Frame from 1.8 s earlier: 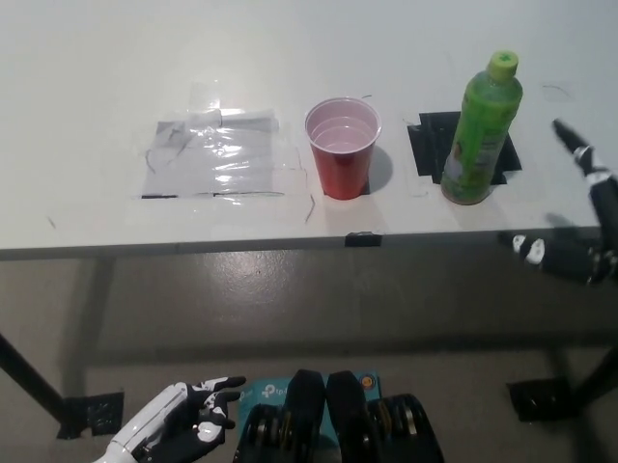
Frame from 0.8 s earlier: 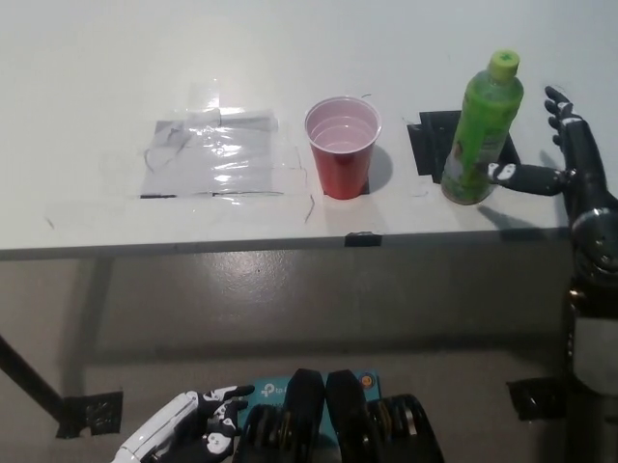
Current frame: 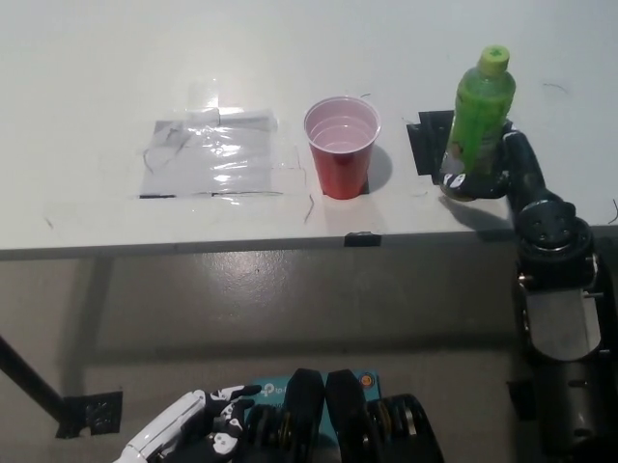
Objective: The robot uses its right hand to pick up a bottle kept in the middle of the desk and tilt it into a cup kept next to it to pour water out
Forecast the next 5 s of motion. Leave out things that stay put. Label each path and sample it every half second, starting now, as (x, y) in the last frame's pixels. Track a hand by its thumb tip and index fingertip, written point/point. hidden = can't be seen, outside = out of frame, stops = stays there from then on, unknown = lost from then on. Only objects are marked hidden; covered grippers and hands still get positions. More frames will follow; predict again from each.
green plastic bottle: (478, 127) (478, 124) (475, 121) (468, 122) (462, 122) (432, 138) (437, 136) (443, 121) (447, 106) (444, 102) (430, 89)
left robot hand: (249, 432)/(261, 388) (257, 437)/(272, 395) (264, 439)/(278, 399) stops
right robot hand: (437, 178)/(492, 115) (438, 160)/(489, 104) (441, 126)/(492, 69) (435, 107)/(488, 77) (429, 114)/(474, 74) (391, 131)/(431, 87) (395, 141)/(415, 92) (404, 135)/(414, 85) (411, 127)/(413, 78) (413, 126)/(403, 75) (401, 116)/(384, 68)

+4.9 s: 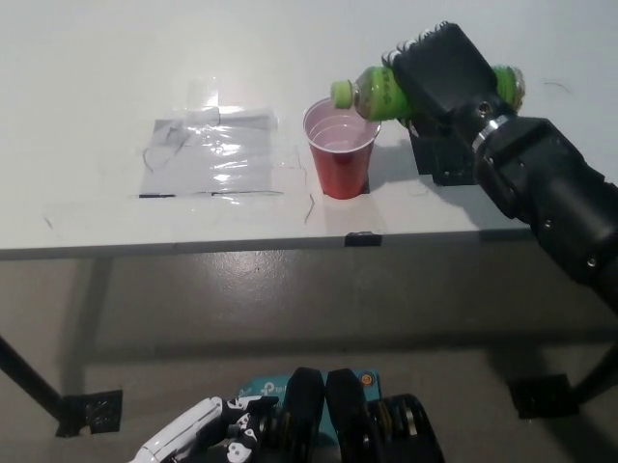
green plastic bottle: (431, 92) (429, 77) (433, 67) (428, 67) (431, 66) (444, 71) (463, 102) (478, 99) (502, 100) (484, 153) (479, 156)
right robot hand: (401, 118)/(385, 69) (402, 107)/(380, 61) (406, 98)/(379, 60) (401, 97)/(375, 57) (395, 87)/(391, 35) (395, 68)/(429, 9) (416, 95)/(451, 27) (438, 81)/(494, 16) (473, 66)/(560, 18) (452, 136)/(527, 67) (441, 149)/(499, 66)

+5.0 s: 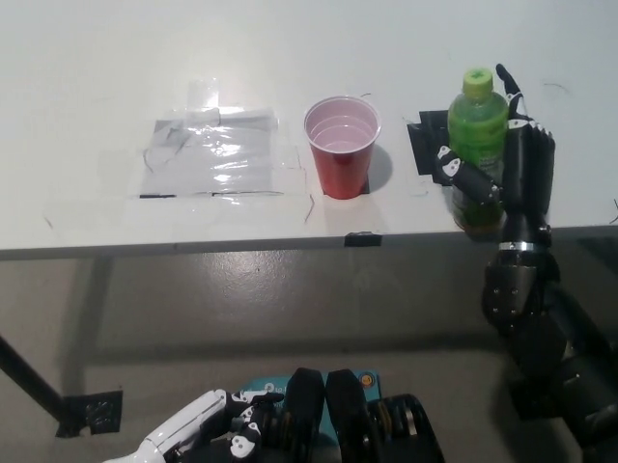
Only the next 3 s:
green plastic bottle: (479, 156) (480, 129) stops
left robot hand: (267, 435)/(284, 396) (267, 436)/(283, 397) (266, 435)/(282, 395) (266, 436)/(280, 395) (266, 436)/(280, 395) (264, 435)/(278, 394) (259, 431)/(273, 390)
right robot hand: (441, 149)/(499, 66) (450, 153)/(525, 77) (448, 166)/(534, 93) (474, 188)/(557, 115) (521, 287)/(564, 233) (513, 336)/(523, 289) (489, 346)/(498, 294)

